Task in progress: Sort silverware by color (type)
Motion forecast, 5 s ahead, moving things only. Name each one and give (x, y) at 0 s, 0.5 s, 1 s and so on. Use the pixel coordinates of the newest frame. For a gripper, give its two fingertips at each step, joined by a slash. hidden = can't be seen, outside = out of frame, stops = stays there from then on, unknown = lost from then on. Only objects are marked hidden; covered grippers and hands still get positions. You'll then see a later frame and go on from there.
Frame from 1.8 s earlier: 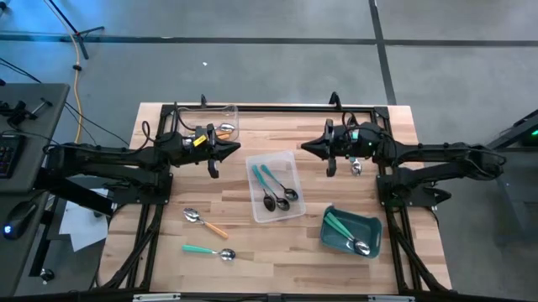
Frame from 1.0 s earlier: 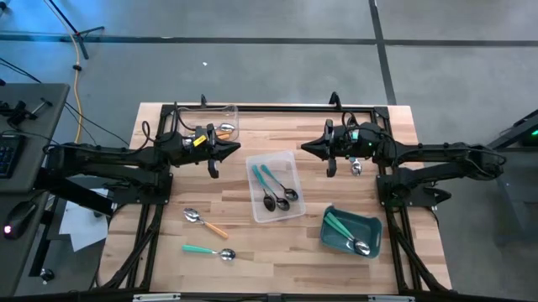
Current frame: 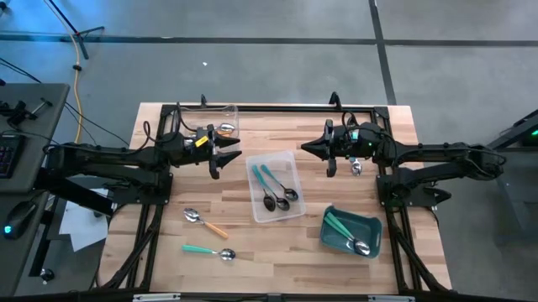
orange-handled spoon: (206, 223) (206, 223) (206, 223) (206, 223) (206, 223) (206, 223) (206, 223) (208, 221) (207, 219) (208, 200) (228, 157)
robot's left gripper: (240, 141)/(242, 152) (242, 149)/(243, 160) (219, 168)/(217, 181) (206, 200)/(203, 212) (202, 213)/(199, 224) (205, 215)/(202, 226) (205, 216)/(202, 223) (204, 219)/(204, 220) (202, 222)/(201, 223) (216, 200)/(216, 200) (236, 156)/(236, 157)

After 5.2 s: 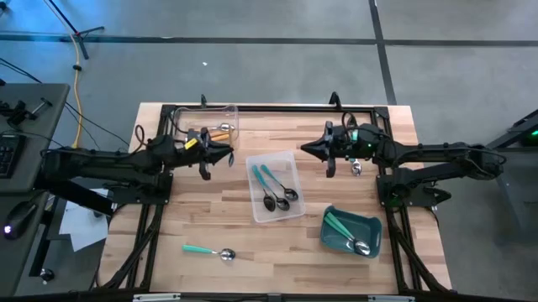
orange-handled spoon: (230, 146) (230, 146) (230, 141) (224, 121) (212, 112) (208, 131) (210, 134) stops
robot's left gripper: (234, 148)/(234, 149) (233, 148)/(233, 149) (233, 148)/(233, 149) (226, 121)/(226, 121) (202, 116)/(202, 116) (204, 129)/(204, 130) (207, 135)/(207, 136) (207, 137)/(207, 139) (206, 137)/(207, 141) (205, 135)/(207, 143) (205, 131)/(206, 139)

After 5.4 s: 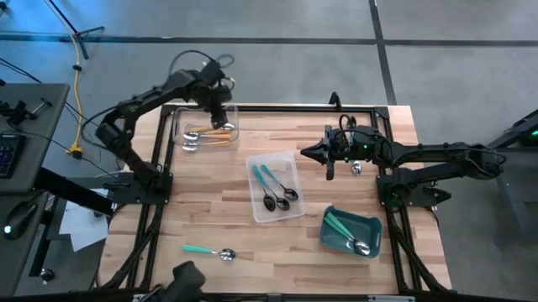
robot's left gripper: (220, 113)/(223, 120) (224, 80)/(227, 88) (224, 74)/(228, 82) (247, 94)/(248, 104) (231, 128)/(232, 138) (231, 145)/(231, 153) (231, 149)/(231, 150) stops

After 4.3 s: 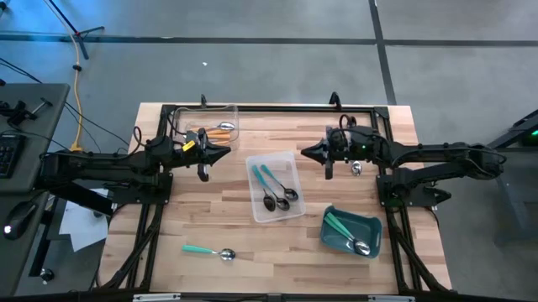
robot's right gripper: (301, 152)/(301, 152) (301, 152)/(303, 144) (301, 153)/(303, 144) (324, 126)/(332, 121) (344, 142)/(354, 142) (353, 146)/(363, 147) (355, 147)/(365, 148) (353, 149)/(364, 150) (354, 149)/(364, 151) (357, 150)/(367, 151) (360, 151)/(371, 153)

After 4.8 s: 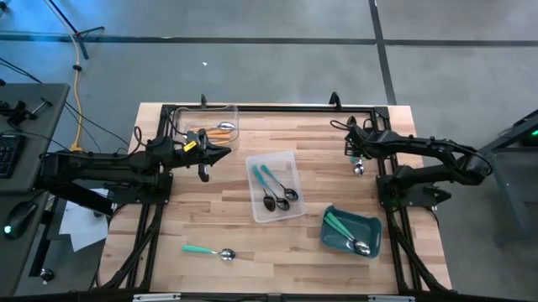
mint-green-handled spoon: (357, 154) (358, 154) (358, 154) (358, 154) (359, 154) (359, 154) (359, 154) (359, 155) (358, 152) (351, 123) (333, 119)
robot's right gripper: (360, 151)/(371, 152) (358, 153)/(369, 154) (360, 154)/(367, 155) (363, 154)/(364, 154) (363, 155)/(364, 155) (363, 155)/(364, 155) (363, 156)/(364, 156) (362, 155)/(363, 155) (362, 153)/(363, 153) (354, 123)/(355, 123) (336, 114)/(337, 113)

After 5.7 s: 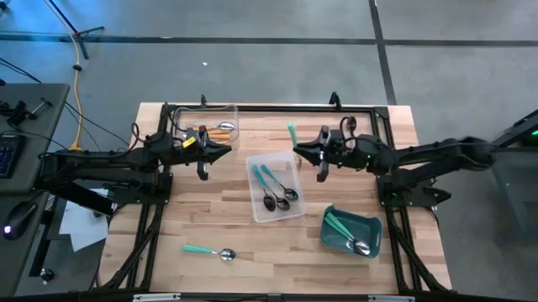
mint-green-handled spoon: (295, 147) (294, 146) (293, 146) (290, 148) (287, 150) (287, 151) (287, 150) (287, 150) (294, 146) (302, 142) (308, 138)
robot's left gripper: (232, 148)/(232, 148) (232, 148)/(232, 148) (233, 150)/(233, 151) (254, 138)/(254, 146) (282, 136)/(282, 147) (288, 136)/(289, 145) (289, 140)/(289, 142) (289, 141)/(289, 144) (288, 140)/(287, 150) (253, 137)/(253, 145) (231, 142)/(231, 145)
robot's right gripper: (294, 147)/(294, 146) (291, 147)/(291, 146) (291, 147)/(291, 146) (289, 149)/(289, 148) (284, 151)/(284, 150) (284, 152)/(284, 151) (284, 151)/(284, 150) (284, 152)/(284, 151) (285, 153)/(285, 152) (304, 145)/(304, 143) (307, 139)/(307, 138)

